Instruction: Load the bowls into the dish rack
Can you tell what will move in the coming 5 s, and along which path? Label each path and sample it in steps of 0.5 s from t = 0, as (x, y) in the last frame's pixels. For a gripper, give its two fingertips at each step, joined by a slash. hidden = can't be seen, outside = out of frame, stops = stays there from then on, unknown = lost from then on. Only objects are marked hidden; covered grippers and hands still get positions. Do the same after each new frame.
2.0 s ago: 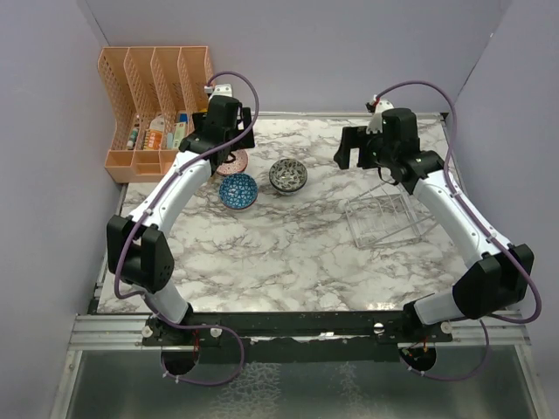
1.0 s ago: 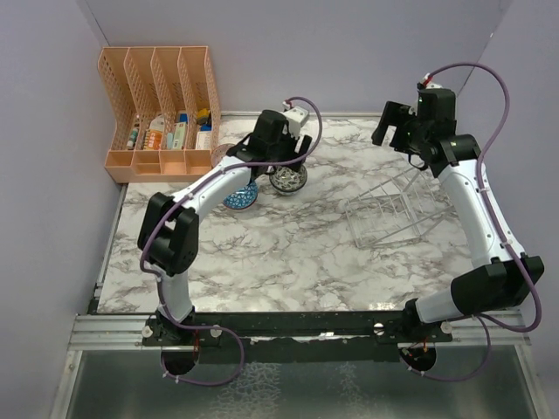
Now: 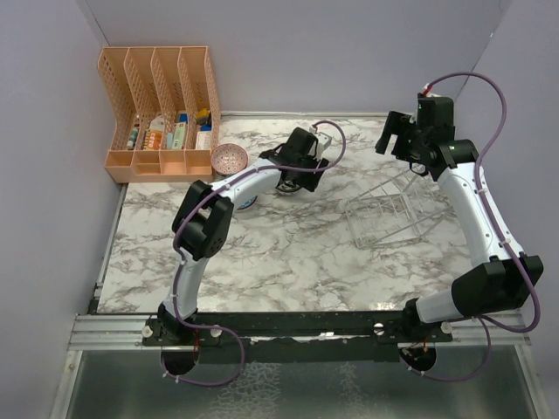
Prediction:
robot's left gripper: (302, 178)/(317, 186) (301, 182)/(312, 189) (303, 184)/(306, 186) (303, 182)/(305, 183) (302, 180)/(306, 183) (299, 185)/(303, 188) (298, 184)/(304, 187) (301, 183)/(302, 183) (299, 182)/(302, 183) (297, 180)/(304, 184) (294, 184)/(302, 189)

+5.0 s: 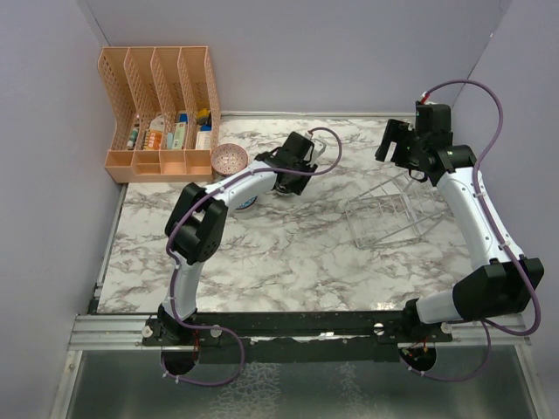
pink bowl with black floral interior: (286, 175) (285, 175) (284, 172) (283, 155) (321, 182) (353, 197) (364, 203) (374, 205) (370, 211) stops
robot's left gripper: (294, 184)/(302, 189) (299, 184)/(301, 185) (299, 179)/(301, 180) (308, 156)/(309, 157) (325, 176)/(326, 176) (352, 189)/(352, 188) (354, 194)/(354, 193) (362, 195)/(361, 194) (360, 203)/(360, 202) stops
robot's right gripper: (379, 154)/(407, 161) (379, 154)/(407, 161) (378, 154)/(406, 162) (383, 126)/(411, 135) (387, 121)/(415, 132) (392, 126)/(420, 137) (391, 127)/(419, 138) stops

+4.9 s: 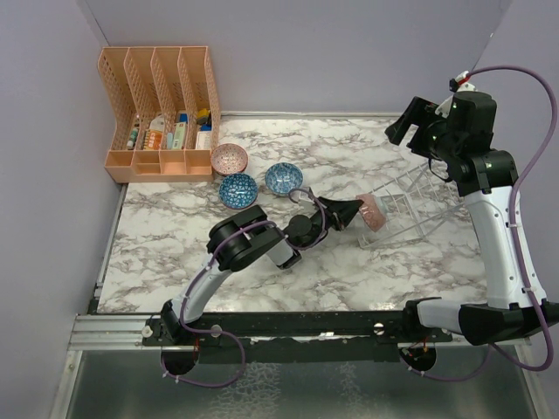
robot's left gripper: (363, 203)/(363, 202) (364, 205)/(363, 204) (359, 209)/(359, 208) (358, 212)/(357, 207) (360, 210)/(359, 192) (354, 223)/(357, 204) (336, 210)/(345, 193) (310, 162)/(331, 160) (288, 194)/(308, 200) (289, 182)/(309, 191) (289, 185)/(301, 192)
robot's right gripper: (389, 130)/(417, 140) (388, 130)/(416, 140) (384, 132)/(411, 141) (384, 132)/(411, 141) (384, 132)/(411, 141) (385, 131)/(413, 140) (390, 118)/(419, 128) (384, 110)/(412, 118) stops

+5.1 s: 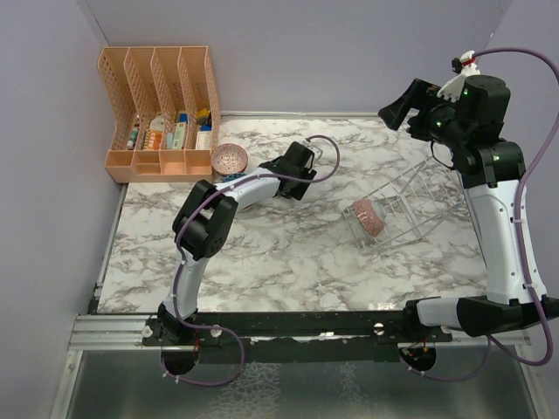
white dotted bowl with light blue interior: hidden hidden (300, 166) (345, 173) (376, 190) (389, 195) (388, 201) (387, 203) (387, 204) (386, 205) (383, 207)
robot's left gripper: (288, 186)/(300, 193) (292, 184)/(293, 185) (323, 150)/(324, 150) (348, 159)/(348, 158) (373, 176)/(373, 175) (386, 179)/(386, 178) (386, 184)/(386, 183) (385, 185)/(384, 185) (384, 187)/(383, 187) (383, 190)/(383, 188) (386, 193)/(384, 182)
robot's right gripper: (382, 112)/(409, 120) (387, 112)/(415, 121) (393, 105)/(421, 115) (389, 104)/(421, 115) (389, 108)/(421, 119) (391, 112)/(423, 122) (391, 114)/(424, 123) (390, 116)/(422, 125) (387, 118)/(420, 126) (386, 120)/(418, 128) (385, 122)/(417, 130)

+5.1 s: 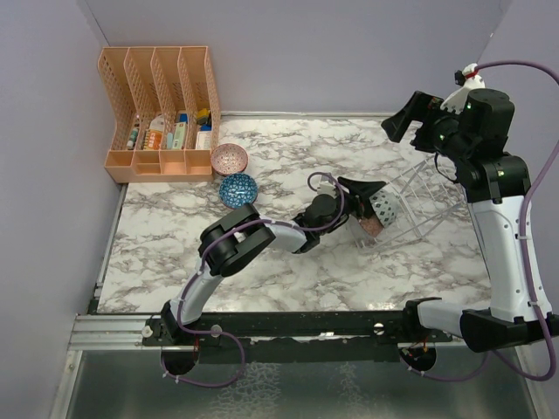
robot's left gripper: (385, 195)/(384, 183) (382, 201)/(383, 186) (385, 197)/(388, 181) (383, 201)/(389, 184) (377, 202)/(387, 184) (368, 201)/(380, 181) (356, 201)/(371, 181) (333, 214)/(349, 195) (342, 211)/(357, 192) (299, 186)/(316, 171) (252, 188)/(274, 185)
robot's right gripper: (385, 122)/(417, 130) (384, 124)/(416, 132) (384, 123)/(416, 131) (383, 124)/(415, 131) (383, 124)/(415, 131) (383, 123)/(415, 131) (383, 123)/(415, 131) (383, 123)/(415, 130) (382, 122)/(414, 129) (380, 120)/(412, 127) (375, 125)/(405, 132)

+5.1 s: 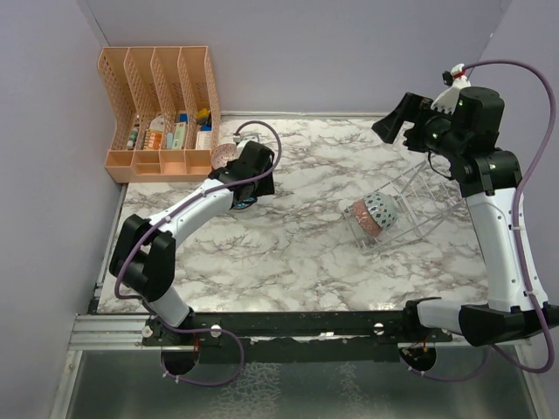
red lattice bowl with dark blue interior: (238, 190) (238, 190) (237, 190) (235, 189) (234, 186) (234, 183) (241, 171) (301, 158) (363, 164) (386, 178) (394, 187)
bowl with red patterned interior: hidden hidden hidden hidden (239, 194) (242, 196) (244, 199) (246, 203) (250, 205) (257, 205) (265, 206)
robot's left gripper: (247, 190)/(267, 188) (245, 194)/(257, 193) (247, 191)/(258, 190) (252, 190)/(254, 190) (252, 184)/(254, 184) (251, 182)/(253, 182) (258, 164)/(259, 164) (308, 154)/(309, 154) (364, 152)/(364, 151) (385, 170)/(385, 169) (386, 174)/(386, 173)
robot's right gripper: (375, 126)/(405, 132) (375, 127)/(404, 134) (374, 128)/(403, 135) (374, 129)/(403, 135) (374, 130)/(403, 137) (373, 132)/(402, 138) (376, 122)/(404, 129) (382, 93)/(409, 103) (385, 79)/(410, 91) (385, 78)/(410, 89) (380, 88)/(404, 97)

